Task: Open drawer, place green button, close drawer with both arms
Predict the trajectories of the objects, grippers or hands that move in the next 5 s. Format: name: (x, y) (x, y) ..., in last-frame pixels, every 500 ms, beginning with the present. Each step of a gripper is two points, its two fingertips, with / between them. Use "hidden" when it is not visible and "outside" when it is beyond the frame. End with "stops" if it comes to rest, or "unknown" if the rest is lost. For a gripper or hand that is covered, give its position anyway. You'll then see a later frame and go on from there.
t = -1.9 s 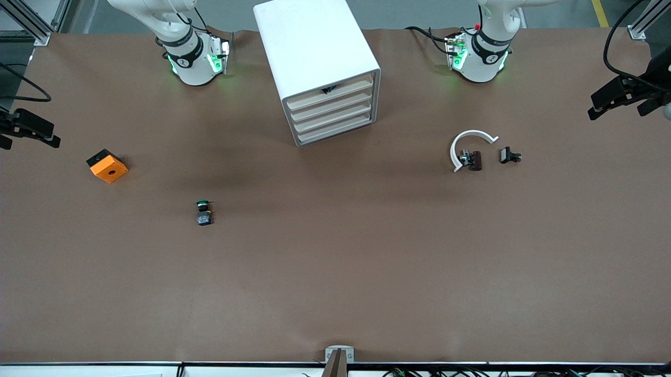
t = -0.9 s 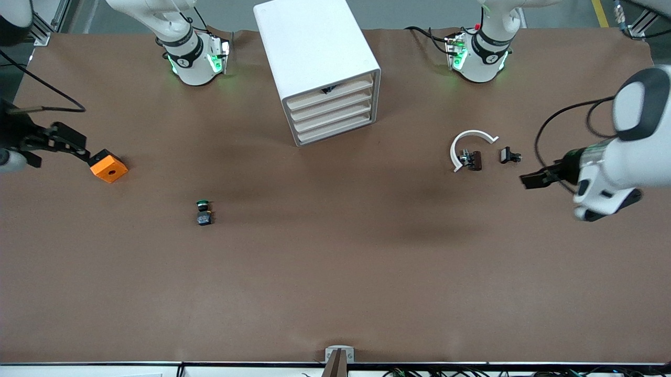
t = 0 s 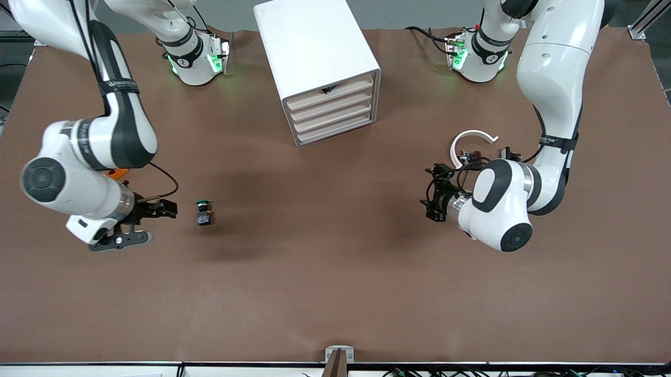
green button: (204, 213) (204, 213) (204, 213) (204, 213) (204, 213) (207, 209) (214, 200) (220, 191) (283, 163) (325, 145) (341, 141)
white drawer: (327, 103) (327, 103) (327, 103) (327, 103) (327, 103) (329, 107) (335, 118) (341, 129) stops
robot's left gripper: (424, 199)/(428, 171) (391, 185)/(395, 158) (365, 164)/(369, 140) (344, 145)/(343, 126) (338, 131)/(336, 115) (336, 114)/(335, 108) (341, 124)/(341, 122) (350, 141)/(350, 139) (357, 162)/(356, 148) (389, 202)/(388, 178) (443, 223)/(447, 190)
robot's right gripper: (138, 221)/(171, 215) (167, 223)/(197, 217) (177, 223)/(205, 217) (183, 225)/(210, 219) (185, 224)/(211, 219) (193, 223)/(206, 220) (190, 227)/(202, 225) (209, 200)/(223, 202) (275, 165)/(287, 172) (316, 142)/(325, 151) (328, 142)/(336, 151)

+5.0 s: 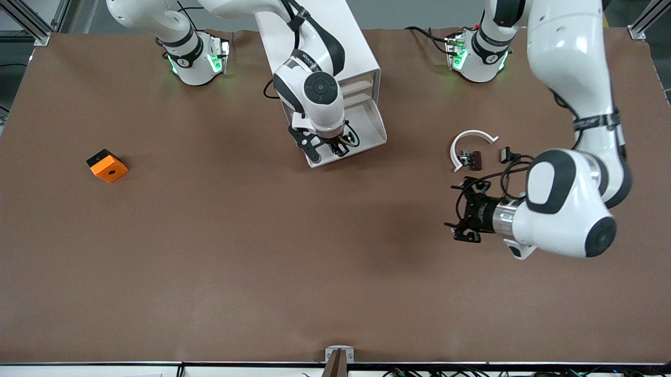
green button: (342, 140) (342, 140) (342, 140) (342, 140) hidden hidden hidden hidden hidden (328, 113) (328, 113)
white drawer: (341, 129) (341, 129) (341, 129) (341, 129) (339, 126) (338, 123) (331, 109) (327, 103) stops
robot's left gripper: (446, 223)/(451, 189) (476, 216)/(498, 189) (462, 208)/(492, 189) (404, 212)/(431, 197) (357, 182)/(381, 168) (341, 160)/(365, 149) (327, 141)/(352, 132) (317, 129)/(341, 118) (338, 166)/(361, 148) (434, 225)/(457, 202) (512, 208)/(547, 195)
robot's right gripper: (329, 142)/(336, 151) (331, 138)/(339, 148) (322, 127)/(340, 150) (262, 112)/(287, 137) (145, 109)/(180, 124) (62, 126)/(101, 131) (44, 139)/(83, 141) stops

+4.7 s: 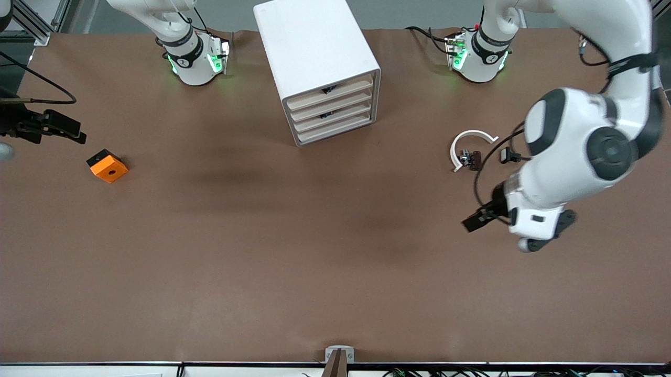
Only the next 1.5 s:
robot's left gripper: (466, 225)/(492, 205) (527, 193)/(566, 183) (555, 152)/(600, 147) (559, 137)/(603, 134)

